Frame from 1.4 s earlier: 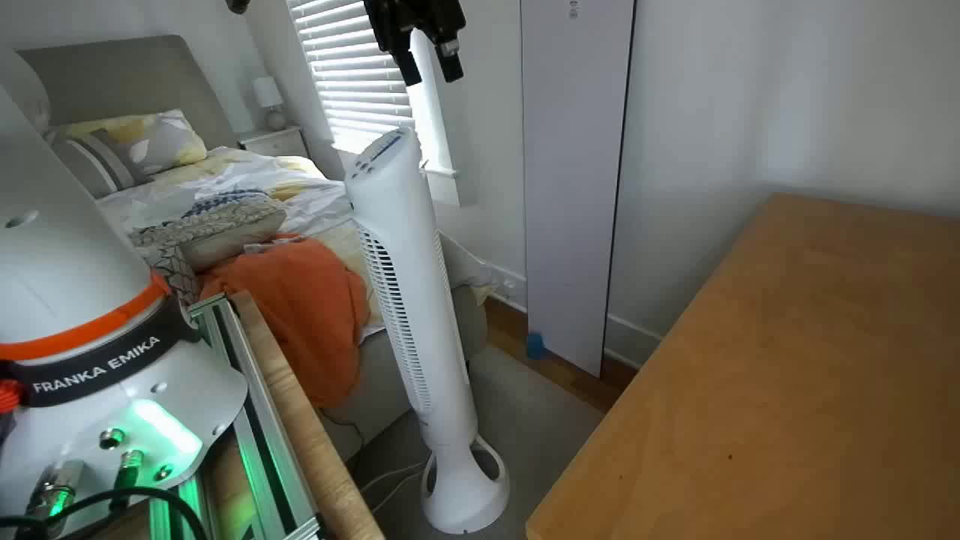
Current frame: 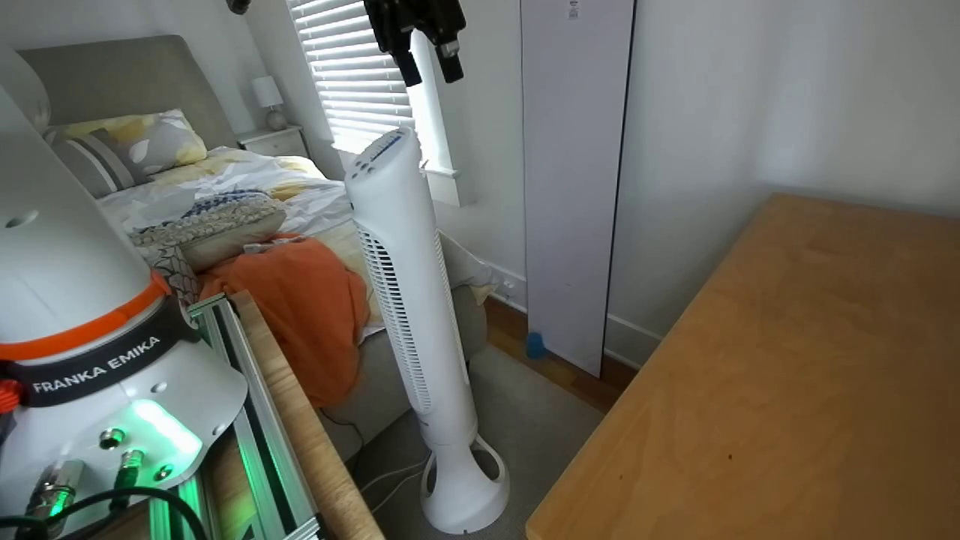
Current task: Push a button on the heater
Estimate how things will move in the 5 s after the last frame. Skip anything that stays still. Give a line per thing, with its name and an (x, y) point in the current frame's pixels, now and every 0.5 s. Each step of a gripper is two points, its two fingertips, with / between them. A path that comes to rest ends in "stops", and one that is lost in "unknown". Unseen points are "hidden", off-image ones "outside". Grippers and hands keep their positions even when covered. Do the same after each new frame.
gripper: (456, 81)/(417, 87) (456, 81)/(417, 87) (432, 84)/(390, 89) (384, 93)/(349, 96) (357, 101)/(348, 102) (338, 128)/(338, 128) (336, 132)/(335, 132) (338, 154)/(337, 154) (339, 163)/(338, 163) (347, 160)/(347, 160) (350, 163)/(350, 163)

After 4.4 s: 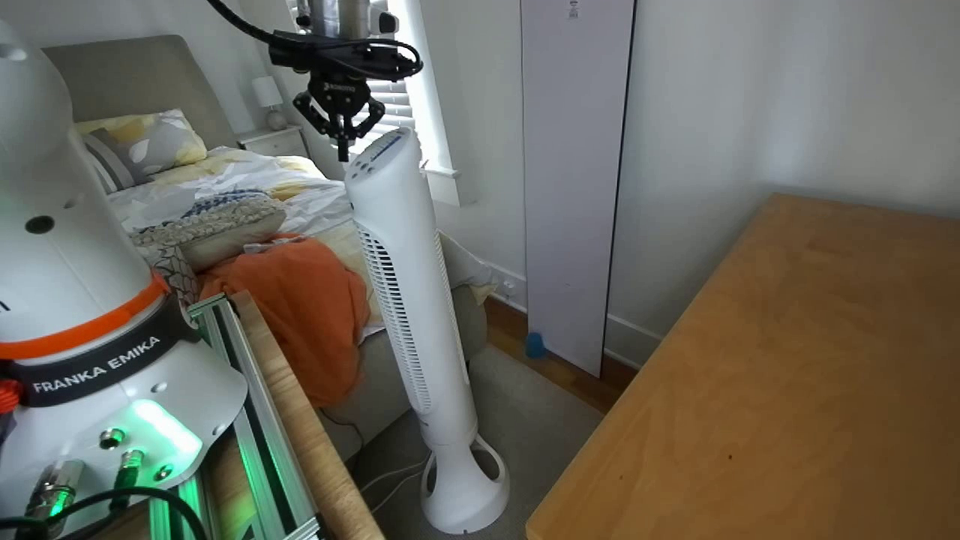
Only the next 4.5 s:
gripper: (345, 161)/(345, 161) (350, 162)/(349, 161) (354, 164)/(354, 164) (355, 164)/(354, 164) (358, 163)/(357, 163) (356, 164)/(355, 164) (351, 147)/(350, 147) (346, 97)/(340, 96) (335, 65)/(296, 59) (341, 29)/(289, 27)

